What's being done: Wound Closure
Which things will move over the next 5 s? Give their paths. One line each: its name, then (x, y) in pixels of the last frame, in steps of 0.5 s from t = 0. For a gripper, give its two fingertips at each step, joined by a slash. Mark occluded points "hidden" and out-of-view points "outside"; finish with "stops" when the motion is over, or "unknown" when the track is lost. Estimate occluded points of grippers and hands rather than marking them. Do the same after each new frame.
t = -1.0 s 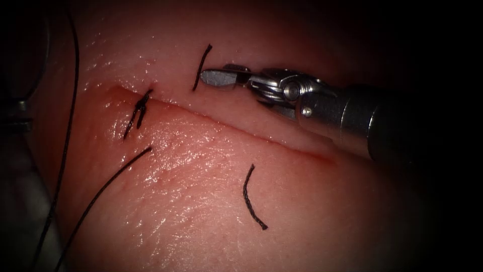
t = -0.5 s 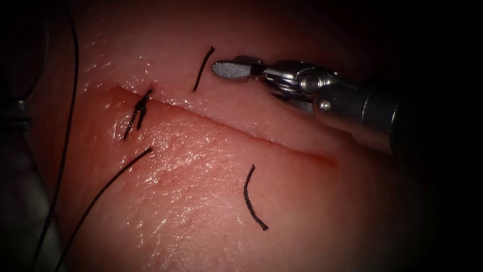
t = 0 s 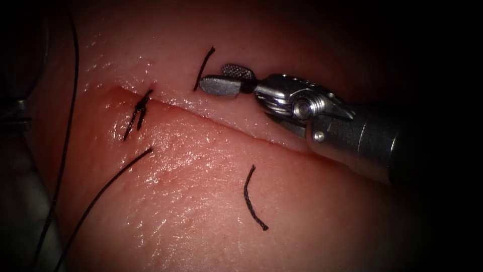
black suture thread: (97, 151) (97, 151) (102, 150) (113, 146) (123, 144) (132, 144) (136, 144) (138, 145) (141, 146) (145, 147) (150, 147)
curved metal needle: (47, 49) (47, 49) (48, 50) (49, 51) (50, 52) (50, 52) (51, 53) (52, 55) (55, 58) (62, 63) (75, 68)
left gripper: (26, 105)/(32, 125) (26, 105)/(32, 125) (27, 106)/(32, 126) (28, 108)/(32, 127) (28, 109)/(32, 129) (29, 110)/(33, 129) (30, 111)/(33, 130) (30, 113)/(34, 132) (32, 117)/(37, 137) (37, 126)/(42, 146) (46, 142)/(51, 163)
right gripper: (198, 83)/(222, 68) (184, 78)/(200, 65) (187, 63)/(191, 58) (195, 46)/(199, 42) (200, 36)/(204, 32) (202, 31)/(206, 27) (199, 31)/(208, 23) (198, 34)/(224, 10) (220, 47)/(245, 21) (238, 78)/(261, 49) (241, 107)/(263, 74)

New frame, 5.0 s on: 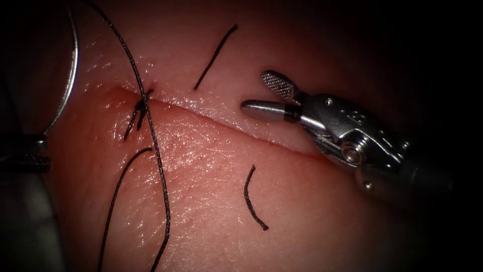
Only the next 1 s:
curved metal needle: (75, 68) (86, 54) (97, 39)
left gripper: (46, 142)/(51, 163) (64, 121)/(68, 140) (82, 99)/(86, 117)

